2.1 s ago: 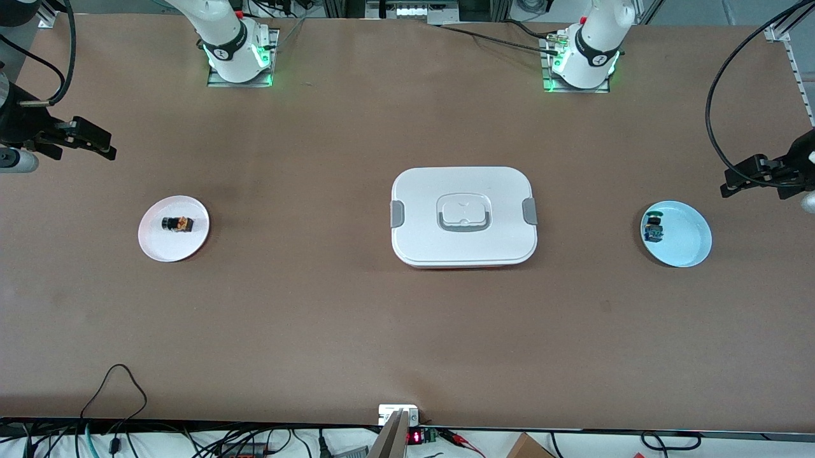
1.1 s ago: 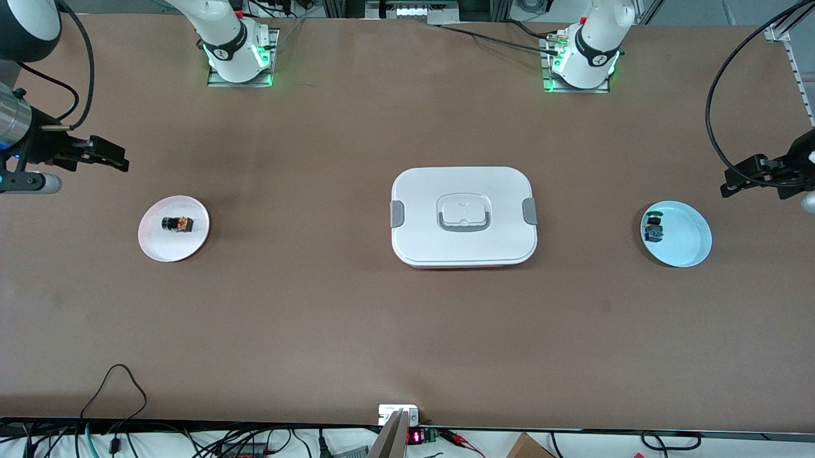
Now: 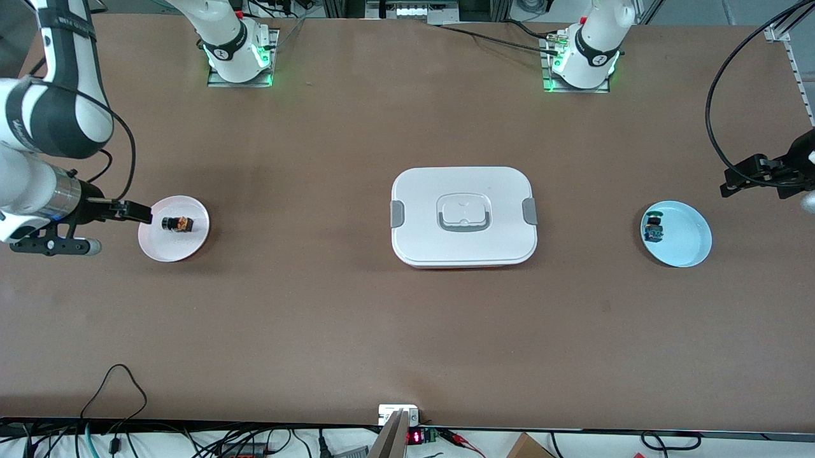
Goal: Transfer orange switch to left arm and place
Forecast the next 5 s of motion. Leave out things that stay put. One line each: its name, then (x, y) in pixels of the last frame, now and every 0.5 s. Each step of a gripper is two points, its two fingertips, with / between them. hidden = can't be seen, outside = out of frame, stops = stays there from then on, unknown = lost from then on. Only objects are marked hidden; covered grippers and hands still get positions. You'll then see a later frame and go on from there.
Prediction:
robot's right gripper: (106, 218)/(148, 220) (128, 224)/(165, 227) (141, 222)/(175, 225) (139, 222)/(173, 225) (149, 219)/(182, 222) (153, 219)/(186, 222) (157, 220)/(189, 222) (160, 223)/(192, 225) (161, 224)/(192, 226) (166, 225)/(190, 225) (162, 216)/(186, 216)

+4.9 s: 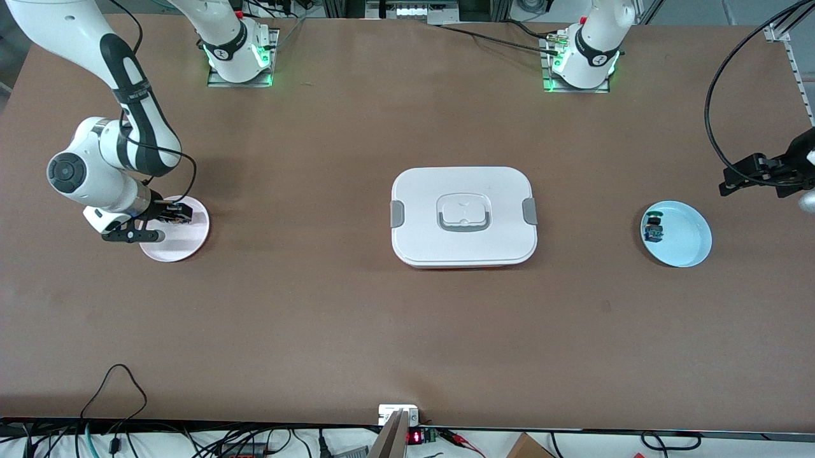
orange and black switch: (174, 215) (169, 210) (165, 205) (217, 186) (287, 152) (365, 129) (426, 126) (473, 120) (488, 110) stops
robot's left gripper: (723, 191)/(776, 193) (723, 191)/(776, 193) (723, 191)/(776, 193) (723, 191)/(776, 193) (732, 189)/(786, 191) (732, 186)/(785, 188) (692, 163)/(733, 167) (642, 141)/(643, 152) (560, 140)/(554, 148) (544, 93)/(541, 109) (495, 95)/(498, 111)
robot's right gripper: (162, 217)/(187, 218) (153, 214)/(179, 213) (147, 216)/(177, 210) (192, 206)/(222, 193) (276, 170)/(297, 140) (376, 144)/(391, 106) (446, 146)/(455, 106) (476, 148)/(479, 110) (495, 128)/(496, 86) stops

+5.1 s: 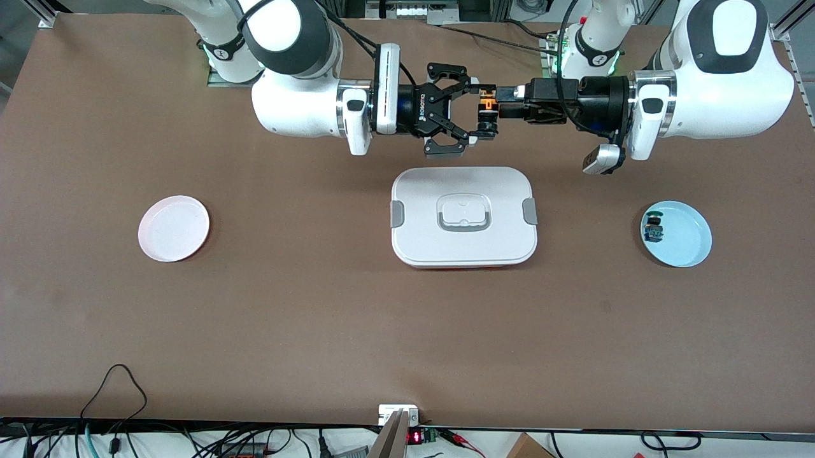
orange and black switch: (486, 113) (486, 115) (486, 116) (488, 118) (494, 119) (544, 132) (625, 158) (679, 193) (688, 219) (683, 232) (682, 235)
robot's left gripper: (495, 95)/(498, 111) (488, 98)/(492, 114) (483, 102)/(486, 114) (481, 107)/(483, 115) (487, 109)/(489, 117) (537, 123)/(538, 130) (619, 152)/(630, 155) (687, 192)/(702, 194) (681, 213)/(697, 214) (675, 229)/(690, 230) (679, 235)/(712, 235)
robot's right gripper: (494, 132)/(495, 91) (494, 134)/(495, 94) (494, 135)/(495, 94) (493, 137)/(494, 96) (487, 143)/(489, 88) (455, 166)/(460, 110) (382, 182)/(378, 128) (348, 176)/(341, 122) (316, 184)/(315, 135) (265, 201)/(277, 166) (205, 211)/(238, 192)

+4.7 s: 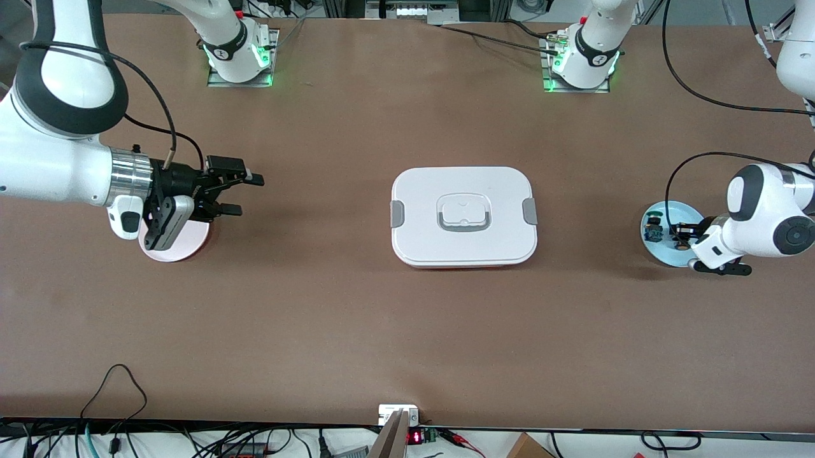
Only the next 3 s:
robot's left gripper: (674, 231)/(695, 232) (698, 233)/(735, 232) (736, 211)/(778, 211) (715, 178)/(769, 181) (711, 170)/(760, 167) (704, 170)/(752, 165) (704, 170)/(752, 166)
robot's right gripper: (240, 209)/(261, 182) (178, 210)/(217, 195) (125, 183)/(168, 178) (82, 174)/(132, 171) (86, 180)/(134, 178) (76, 178)/(125, 178) (66, 168)/(117, 170)

